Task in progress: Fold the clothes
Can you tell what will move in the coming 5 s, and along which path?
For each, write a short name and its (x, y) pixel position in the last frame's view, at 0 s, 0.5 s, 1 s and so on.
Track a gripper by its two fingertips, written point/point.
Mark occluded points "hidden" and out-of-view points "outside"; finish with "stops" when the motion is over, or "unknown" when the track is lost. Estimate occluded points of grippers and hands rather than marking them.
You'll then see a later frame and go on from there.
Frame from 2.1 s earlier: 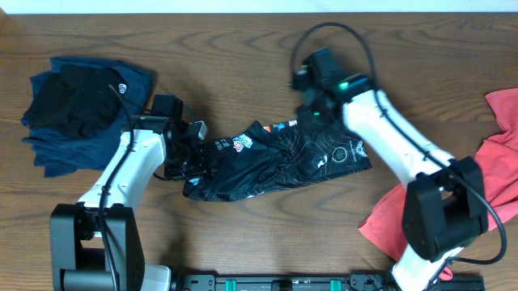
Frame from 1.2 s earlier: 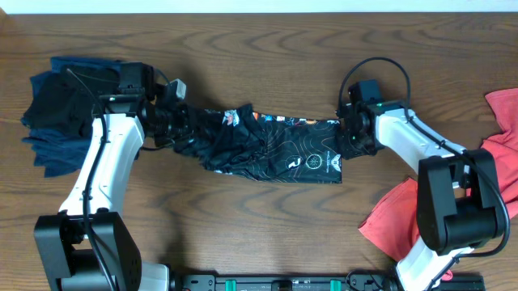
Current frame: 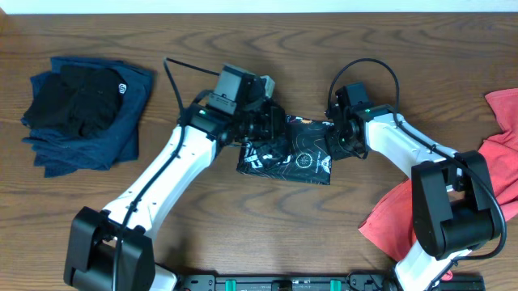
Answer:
robot's left gripper: (284, 127)/(285, 127) (292, 137)/(295, 137) (292, 134)/(301, 134) (260, 124)/(270, 122) (225, 117)/(238, 113) (225, 119)/(238, 115) (224, 120)/(238, 116) (229, 101)/(247, 99) (241, 118)/(262, 117) (253, 123)/(276, 121) (266, 130)/(276, 129)
robot's right gripper: (331, 152)/(342, 150) (331, 154)/(341, 152) (331, 156)/(342, 155) (336, 146)/(349, 145) (280, 146)/(291, 141) (297, 147)/(308, 144) (333, 138)/(344, 137) (326, 146)/(339, 145) (314, 163)/(326, 161) stops

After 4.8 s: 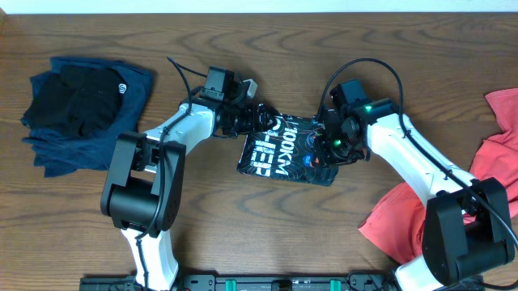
black printed jersey: (289, 148) (270, 139) (225, 119) (153, 90) (116, 76) (83, 86) (80, 87) (76, 89) stops
robot's left gripper: (255, 126)/(277, 124) (270, 131)/(271, 131) (188, 101)/(189, 101) (120, 69)/(121, 69) (61, 52)/(63, 51) (3, 81)/(36, 61) (19, 83)/(57, 60) (139, 86)/(176, 77) (168, 144)/(205, 139) (158, 134)/(200, 132) (142, 147)/(189, 148)
robot's right gripper: (313, 163)/(326, 161) (313, 163)/(326, 161) (318, 161)/(330, 159) (319, 161)/(331, 159) (320, 161)/(332, 159) (320, 161)/(332, 160) (313, 154)/(334, 152) (301, 117)/(334, 111) (348, 104)/(384, 107) (392, 103)/(438, 108) (390, 147)/(435, 154)

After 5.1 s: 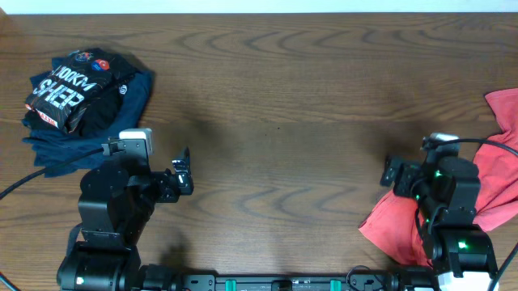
robot's left gripper: (142, 148)/(189, 148) (143, 151)/(189, 152) (143, 151)/(189, 152) (142, 151)/(189, 152) (142, 151)/(189, 152) (142, 151)/(189, 152) (142, 151)/(189, 152) (142, 158)/(188, 158) (145, 169)/(187, 168) (144, 162)/(188, 164) (143, 162)/(187, 165)
robot's right gripper: (388, 156)/(431, 163) (384, 179)/(427, 187) (385, 179)/(428, 187) (378, 173)/(420, 174) (374, 164)/(420, 157) stops

